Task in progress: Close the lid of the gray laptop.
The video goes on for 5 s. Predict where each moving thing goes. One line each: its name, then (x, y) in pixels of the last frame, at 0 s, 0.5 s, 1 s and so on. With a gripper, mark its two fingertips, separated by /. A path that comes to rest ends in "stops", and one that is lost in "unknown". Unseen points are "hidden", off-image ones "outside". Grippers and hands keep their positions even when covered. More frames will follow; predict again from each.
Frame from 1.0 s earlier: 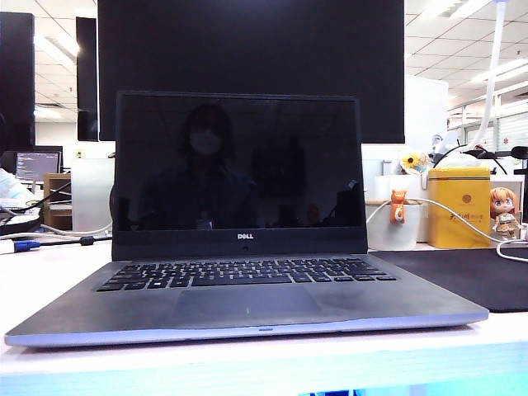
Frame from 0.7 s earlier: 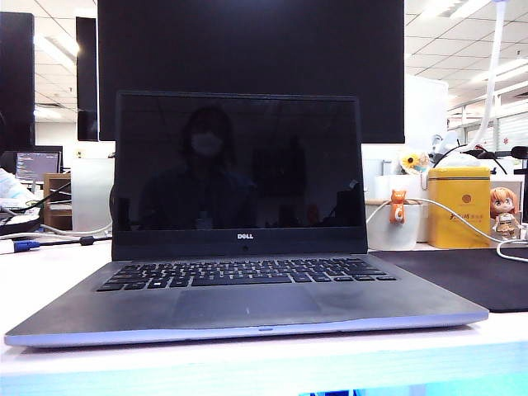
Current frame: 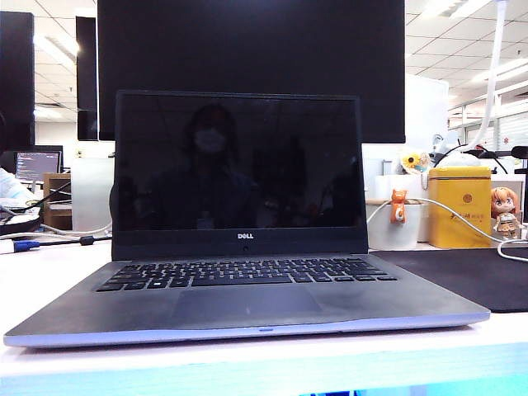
gray Dell laptop: (244, 229) (244, 229) (244, 229) (244, 229) (244, 229) (244, 229) (246, 224) (245, 216) (245, 223) (246, 239) (246, 262)
robot's left gripper: outside outside (81, 4)/(81, 4) (140, 60)/(140, 60) (165, 86)/(165, 86) (164, 107)/(164, 107) (165, 104)/(165, 104) (204, 97)/(204, 97) (187, 111)/(187, 111) (159, 156)/(159, 156) (146, 183)/(146, 183)
robot's right gripper: outside outside outside outside outside outside outside outside outside outside (446, 7)/(446, 7)

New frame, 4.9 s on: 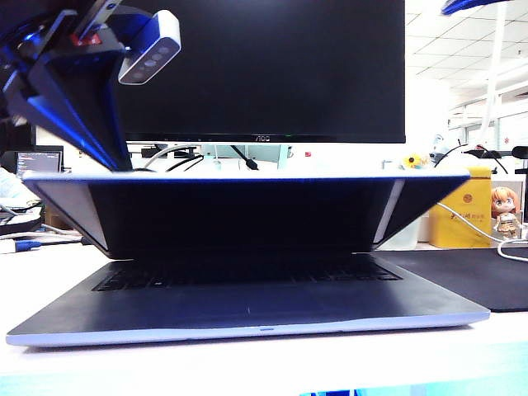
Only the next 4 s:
gray Dell laptop: (246, 257) (246, 290) (246, 297) stops
robot's left gripper: (142, 177)/(142, 177) (140, 266)/(140, 266) (127, 116)/(127, 116) outside outside outside outside outside outside
robot's right gripper: (444, 6)/(444, 6) (448, 7)/(448, 7) outside (462, 9)/(462, 9) outside outside outside outside outside

